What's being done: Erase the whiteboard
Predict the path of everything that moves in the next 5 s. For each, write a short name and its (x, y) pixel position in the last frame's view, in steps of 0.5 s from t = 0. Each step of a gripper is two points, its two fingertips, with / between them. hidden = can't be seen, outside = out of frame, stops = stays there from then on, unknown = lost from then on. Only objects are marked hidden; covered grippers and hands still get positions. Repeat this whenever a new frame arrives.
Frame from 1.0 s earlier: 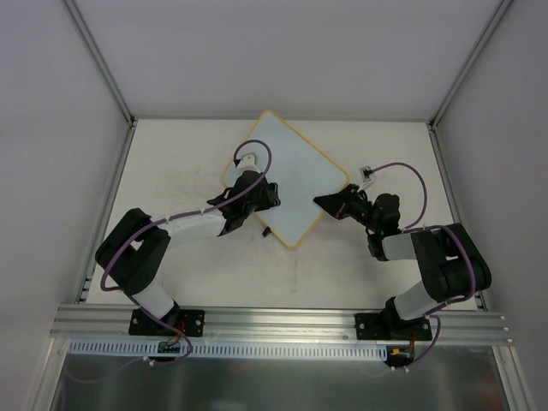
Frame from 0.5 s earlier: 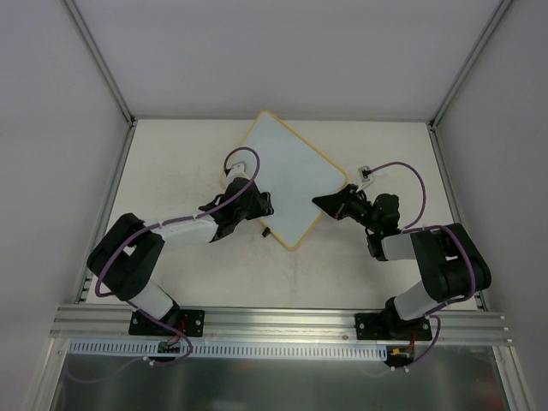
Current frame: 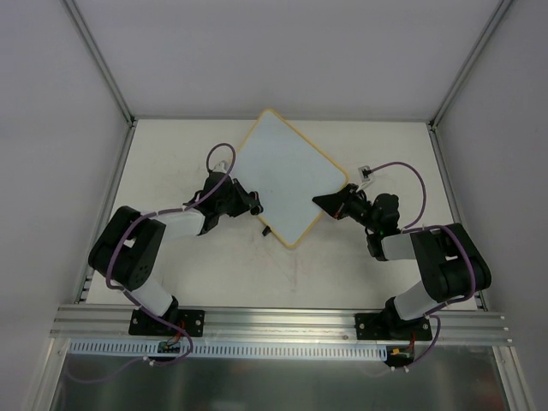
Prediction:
small black eraser: (255, 203) (257, 202) (271, 195) (295, 197) (282, 188) (245, 215) (208, 240) (202, 247) stops
left gripper: (254, 194)/(259, 209) (257, 193)/(260, 208) (273, 187)/(275, 202) (300, 188)/(297, 205) (287, 180)/(285, 197) (250, 207)/(248, 222) (214, 234)/(208, 245) (216, 239)/(199, 250) stops
right gripper: (312, 199)/(318, 205) (313, 199)/(318, 204) (313, 199)/(318, 204) (313, 199)/(318, 204) (310, 200)/(316, 206) (310, 201)/(316, 207) (309, 202)/(315, 207) (309, 202)/(315, 207) (308, 202)/(314, 207) (306, 205)/(313, 210) (303, 206)/(319, 218)

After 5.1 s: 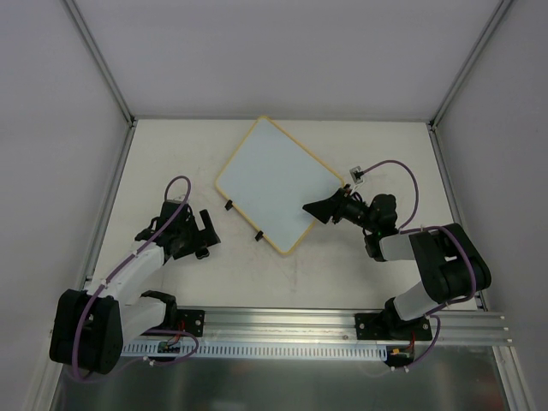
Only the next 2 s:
left gripper: (219, 240)/(199, 250) (219, 240)/(199, 250) (218, 238)/(199, 249) (220, 234)/(203, 247) (215, 227)/(203, 245)
right gripper: (302, 206)/(320, 220) (302, 208)/(322, 223) (313, 207)/(332, 226) (349, 210)/(333, 218) (348, 233)/(352, 254)

